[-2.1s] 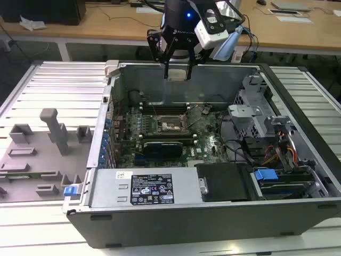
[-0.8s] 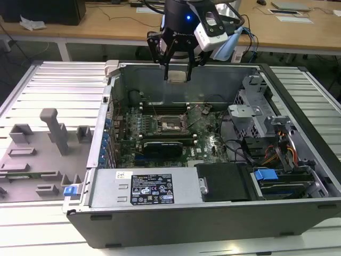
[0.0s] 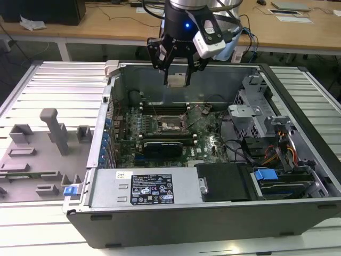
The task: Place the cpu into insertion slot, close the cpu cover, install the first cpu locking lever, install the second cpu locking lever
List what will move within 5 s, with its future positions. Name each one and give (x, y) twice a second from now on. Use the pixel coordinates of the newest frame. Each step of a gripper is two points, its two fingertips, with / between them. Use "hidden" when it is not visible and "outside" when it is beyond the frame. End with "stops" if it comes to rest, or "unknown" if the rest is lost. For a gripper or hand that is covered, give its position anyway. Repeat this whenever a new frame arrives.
silver square CPU: (176, 81) (176, 85) (176, 88) (176, 92) (175, 95) (175, 98) (174, 101) (174, 103) stops
gripper: (186, 84)/(167, 84) (185, 87)/(167, 86) (185, 91)/(167, 90) (184, 95)/(167, 94) (184, 97)/(167, 97) (184, 100)/(167, 100) (183, 103)/(166, 103) (183, 105)/(166, 105) (183, 106)/(167, 104) stops

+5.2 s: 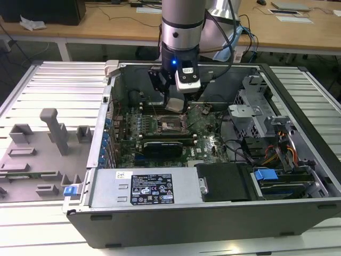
silver square CPU: (175, 106) (175, 106) (175, 107) (175, 107) (175, 108) (175, 108) (175, 110) (176, 111) (176, 113) (176, 114) (177, 115)
gripper: (184, 109)/(169, 104) (184, 110)/(169, 105) (185, 111)/(170, 105) (185, 112)/(171, 105) (184, 113)/(172, 105) (184, 114)/(173, 106) (184, 116)/(174, 106) (183, 117)/(175, 107) (182, 119)/(176, 108) (182, 121)/(177, 110) (181, 123)/(178, 112)

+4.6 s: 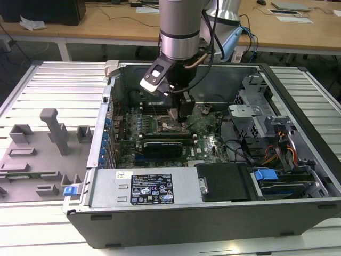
silver square CPU: (176, 114) (177, 116) (177, 117) (175, 118) (173, 118) (173, 119) (172, 120) stops
gripper: (182, 121)/(177, 110) (180, 124)/(178, 112) (179, 125)/(177, 114) (176, 125)/(174, 113) (175, 126)/(173, 114) (174, 127)/(173, 115) (174, 127)/(172, 116) (173, 127)/(172, 116) (173, 128)/(171, 117) stops

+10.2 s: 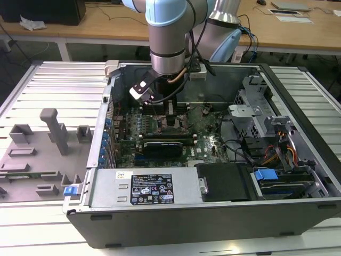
gripper: (171, 124)/(171, 124) (171, 124)/(171, 124) (171, 123)/(171, 123) (172, 119)/(172, 119) (172, 114)/(172, 114) (173, 111)/(173, 111) (173, 111)/(173, 111) (173, 111)/(173, 111) (173, 111)/(173, 111) (173, 109)/(173, 109) (181, 110)/(181, 110)

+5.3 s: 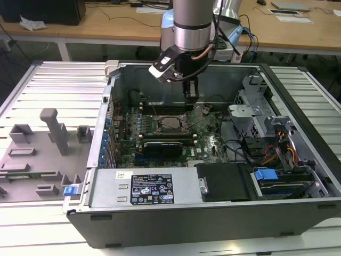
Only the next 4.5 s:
gripper: (188, 110)/(188, 110) (199, 110)/(199, 110) (205, 111)/(205, 110) (210, 111)/(210, 110) (208, 110)/(208, 109) (208, 109)/(208, 108) (207, 108)/(207, 108) (207, 109)/(207, 109) stops

